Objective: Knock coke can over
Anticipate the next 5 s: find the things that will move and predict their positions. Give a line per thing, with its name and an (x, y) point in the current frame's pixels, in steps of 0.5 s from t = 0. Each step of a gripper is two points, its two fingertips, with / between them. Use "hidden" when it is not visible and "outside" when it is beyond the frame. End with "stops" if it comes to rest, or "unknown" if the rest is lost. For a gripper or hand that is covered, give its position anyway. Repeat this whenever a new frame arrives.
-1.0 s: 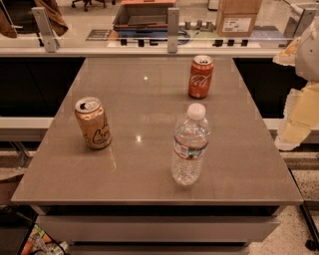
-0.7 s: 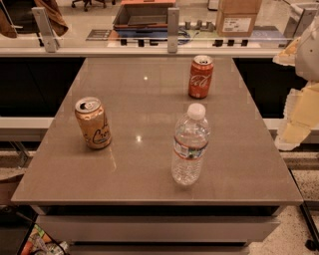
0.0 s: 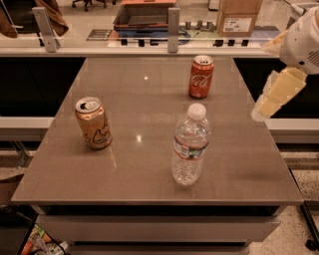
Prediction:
robot gripper: (255, 118)/(262, 48) (246, 111)/(259, 48) (237, 104)/(256, 49) (228, 97)/(252, 49) (218, 91)/(243, 46) (211, 89)/(234, 50) (205, 89)/(227, 53) (199, 91)/(220, 56) (192, 87)/(209, 59) (190, 82)/(205, 64) (189, 80)/(202, 65)

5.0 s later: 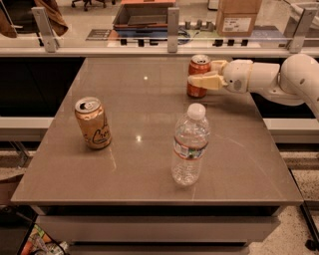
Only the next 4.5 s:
red coke can: (199, 76) (200, 75) (204, 75) (211, 74) (217, 77) (217, 81) (211, 85) (209, 85) (206, 85) (206, 84)
robot gripper: (189, 80)/(202, 65) (190, 79)/(203, 64) (194, 79)/(207, 64) (200, 79)/(212, 64) (206, 83)/(216, 67) (206, 88)/(214, 72) (201, 94)/(207, 79) (200, 95)/(206, 79) stops

